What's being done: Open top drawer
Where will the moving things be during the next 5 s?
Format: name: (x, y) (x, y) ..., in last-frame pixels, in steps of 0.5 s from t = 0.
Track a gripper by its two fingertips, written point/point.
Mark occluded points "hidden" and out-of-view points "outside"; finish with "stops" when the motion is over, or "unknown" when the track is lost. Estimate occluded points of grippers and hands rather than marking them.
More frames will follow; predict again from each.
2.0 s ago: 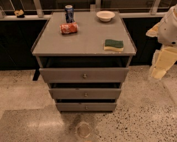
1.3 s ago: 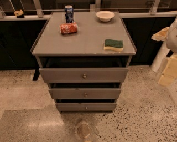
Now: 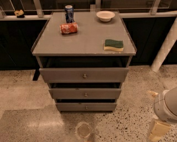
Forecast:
robot gripper: (148, 91)/(149, 141) (145, 88)/(146, 136) (142, 85)/(142, 131) (134, 76)/(136, 116) (132, 72)/(133, 108) (129, 70)/(130, 103) (121, 70)/(123, 100) (116, 69)/(115, 98) (114, 66)/(110, 94) (112, 63)/(107, 91) (113, 62)/(107, 89)

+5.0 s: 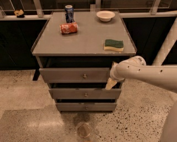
gray top drawer: (84, 60) (84, 60) (84, 60) (84, 60) (84, 60) (84, 61) (84, 61) (84, 62) (84, 63) stops
robot gripper: (113, 62)/(107, 89) (111, 63)/(106, 90) (108, 64)/(106, 91) (108, 64)/(105, 88) (108, 65)/(105, 85) (108, 65)/(105, 82) (108, 66)/(106, 77) (107, 67)/(106, 77) (107, 68)/(106, 77) (107, 70)/(107, 77) (107, 70)/(107, 77)

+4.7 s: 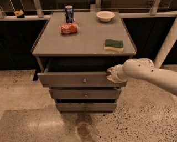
gray top drawer: (84, 64) (84, 64) (84, 64) (84, 64) (84, 64) (84, 65) (84, 65) (84, 66) (84, 68) stops
robot gripper: (107, 70)/(107, 77) (107, 70)/(107, 77) (107, 70)/(107, 77) (107, 70)/(107, 77) (108, 71)/(107, 77) (108, 71)/(107, 78) (108, 72)/(107, 78) (108, 73)/(108, 79) (108, 74)/(108, 81) stops

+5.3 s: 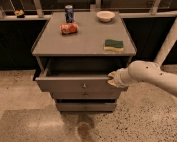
gray top drawer: (84, 68) (84, 69) (84, 70) (84, 70) (84, 71) (84, 71) (84, 72) (83, 73) (83, 73) (83, 74) (83, 76)
robot gripper: (108, 75)/(108, 82) (108, 77)/(108, 83) (108, 77)/(108, 83) (108, 78)/(108, 84) (109, 79)/(108, 85) (109, 80)/(109, 86) (109, 81)/(109, 87) (109, 81)/(109, 88) (109, 82)/(110, 88) (109, 82)/(110, 89) (110, 85)/(110, 91)

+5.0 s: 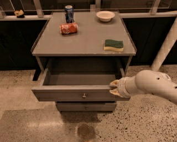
gray top drawer: (83, 76) (83, 76) (83, 77) (83, 78) (83, 79) (83, 80) stops
robot gripper: (110, 85)/(110, 91) (110, 85)/(110, 92) (110, 87)/(110, 93) (110, 88)/(110, 95) (110, 89)/(110, 96) (110, 90)/(110, 97) (110, 90)/(110, 97) (110, 90)/(110, 97) (110, 91)/(110, 98) stops

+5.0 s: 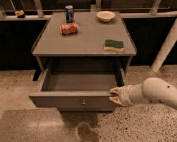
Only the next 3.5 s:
robot gripper: (110, 91)/(109, 98) (109, 92)/(109, 98) (109, 92)/(109, 98) (109, 92)/(109, 98) (109, 93)/(109, 99) (109, 93)/(109, 99) (109, 93)/(109, 99) (108, 93)/(108, 107)

